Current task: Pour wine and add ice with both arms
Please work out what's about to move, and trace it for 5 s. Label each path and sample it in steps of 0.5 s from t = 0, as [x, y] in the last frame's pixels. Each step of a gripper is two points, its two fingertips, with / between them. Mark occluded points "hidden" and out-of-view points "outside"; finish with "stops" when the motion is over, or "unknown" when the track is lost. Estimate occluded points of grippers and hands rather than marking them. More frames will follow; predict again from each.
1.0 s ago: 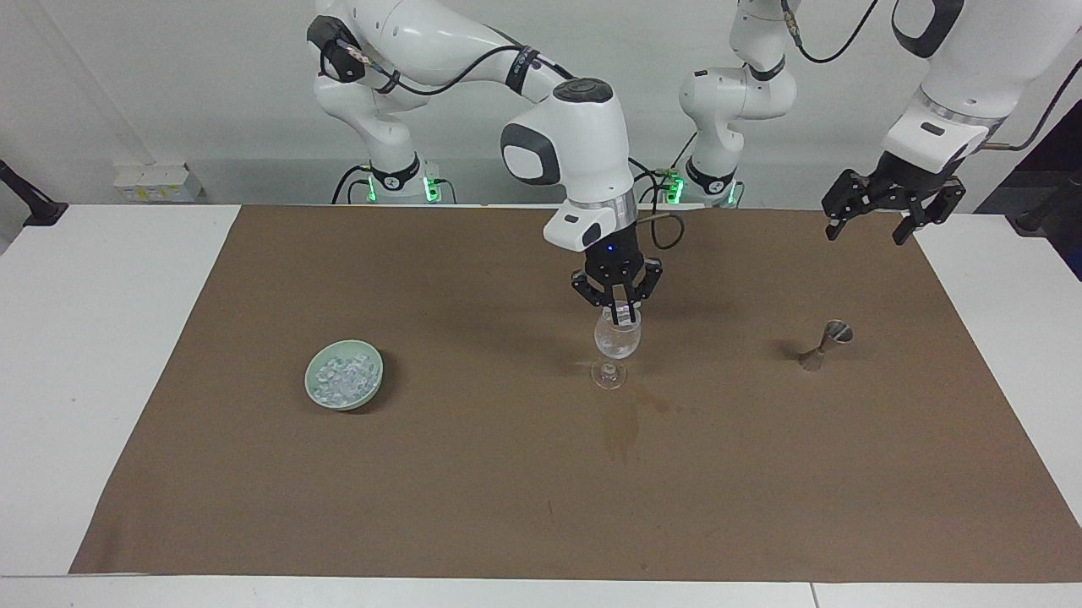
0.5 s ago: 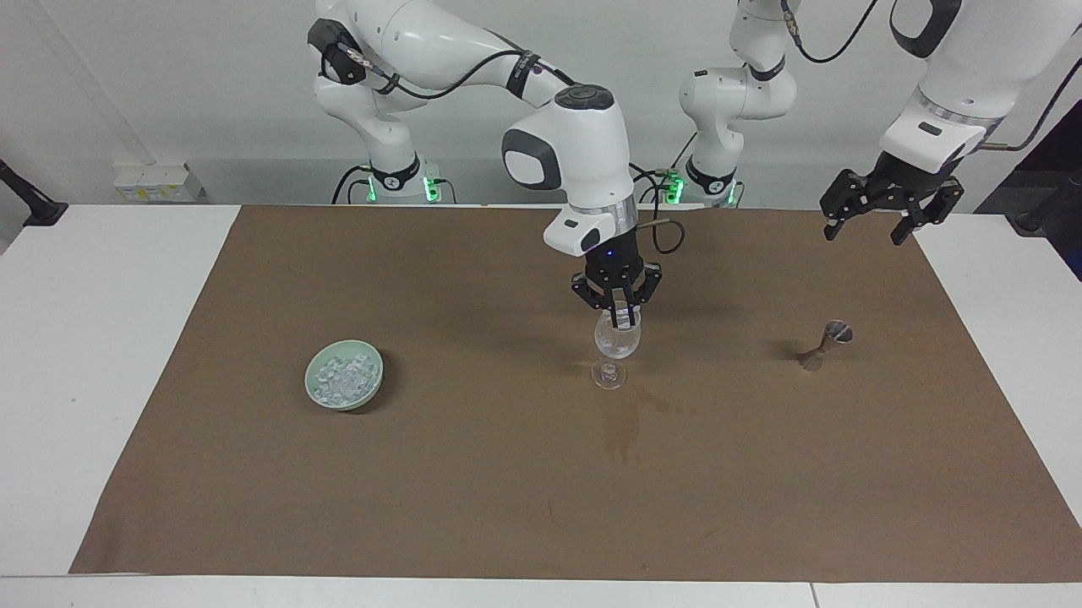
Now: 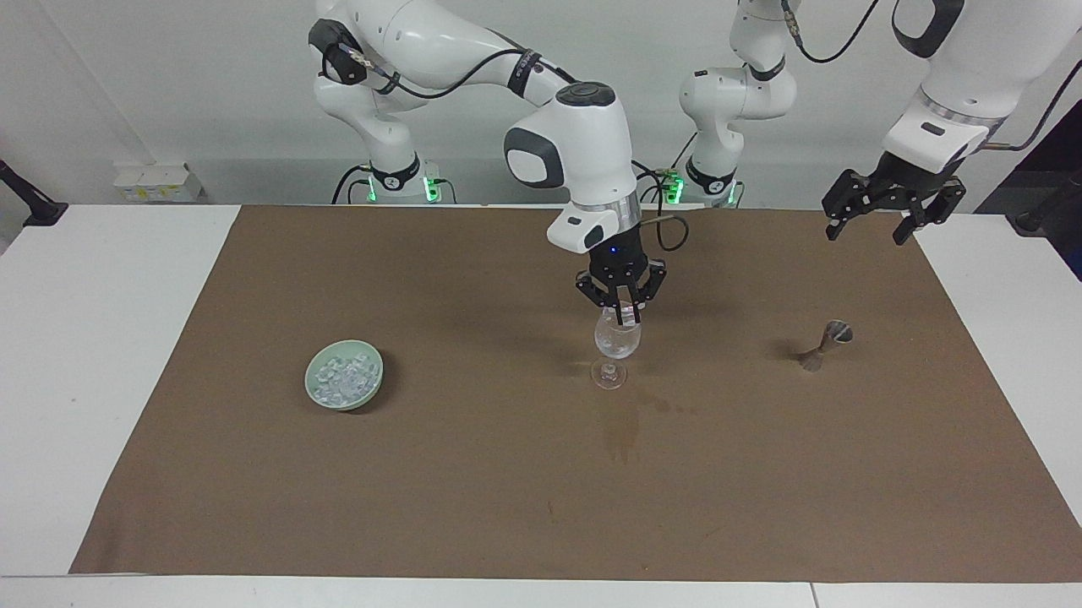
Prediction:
clear ice cube: [627, 314] [624, 328] [618, 344] stops
robot's left gripper: [834, 236]/[896, 239] [837, 236]/[899, 239] [837, 237]/[899, 240] [835, 237]/[897, 241] [848, 237]/[909, 238] stops
robot's right gripper: [622, 322]/[635, 320] [620, 323]/[638, 321] [617, 320]/[648, 316] [592, 302]/[653, 294] [477, 319]/[541, 324] [368, 293]/[432, 304] [288, 240]/[353, 252] [244, 203]/[306, 215] [241, 198]/[300, 207] stops

